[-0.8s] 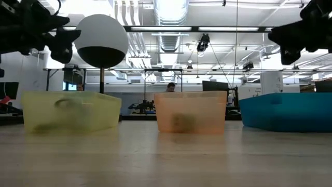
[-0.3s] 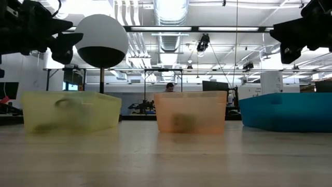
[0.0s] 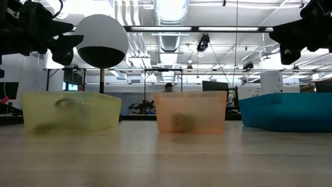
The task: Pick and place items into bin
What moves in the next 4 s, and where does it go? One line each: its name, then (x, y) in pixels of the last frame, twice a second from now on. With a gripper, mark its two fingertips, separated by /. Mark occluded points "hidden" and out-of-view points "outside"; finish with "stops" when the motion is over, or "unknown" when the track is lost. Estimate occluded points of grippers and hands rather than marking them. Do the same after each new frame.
robot's right gripper: (271, 30)/(268, 33) (271, 30)/(268, 33) (275, 29)/(271, 32) (267, 36)/(264, 38) stops

